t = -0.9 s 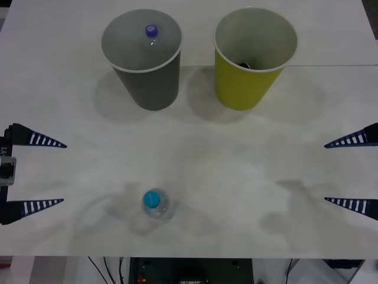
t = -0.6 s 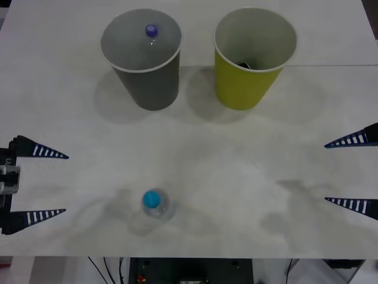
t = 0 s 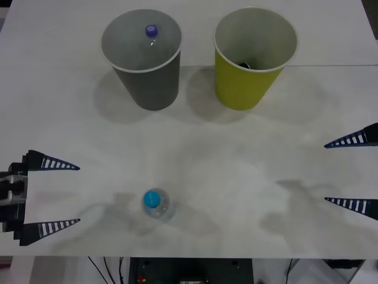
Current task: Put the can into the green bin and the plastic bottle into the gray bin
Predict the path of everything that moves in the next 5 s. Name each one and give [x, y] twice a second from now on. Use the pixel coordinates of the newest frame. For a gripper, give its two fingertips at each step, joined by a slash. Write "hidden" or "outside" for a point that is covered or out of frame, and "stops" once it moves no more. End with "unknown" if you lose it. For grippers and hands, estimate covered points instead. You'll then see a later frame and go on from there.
clear plastic bottle with light blue cap: [158, 204] [158, 204] [158, 204] [157, 204] [157, 204] [157, 204] [157, 201] [153, 196] [127, 179] [101, 163] [80, 141]
robot's left gripper: [79, 220]/[78, 173] [98, 226]/[96, 181] [122, 227]/[116, 182] [146, 226]/[139, 182] [165, 223]/[157, 180] [177, 221]/[168, 179] [175, 206]/[173, 193] [170, 197]/[169, 191] [144, 181]/[142, 176] [115, 163]/[114, 159] [95, 139]/[93, 135]

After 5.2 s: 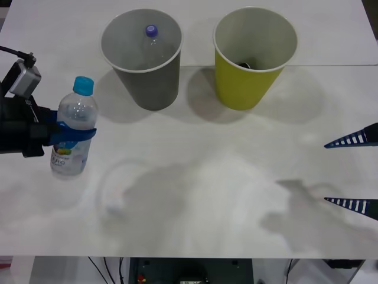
clear plastic bottle with light blue cap: [74, 130] [56, 100] [64, 62] [97, 27] [118, 8] [127, 11] [146, 41] [145, 74] [143, 74] [140, 75] [138, 75]
robot's left gripper: [92, 128]/[89, 124] [73, 99]/[71, 95] [86, 61]/[83, 58] [120, 23]/[117, 20] outside outside outside [93, 34]/[74, 18] [63, 96]/[49, 62] [54, 152]/[45, 107] [46, 194]/[47, 145]

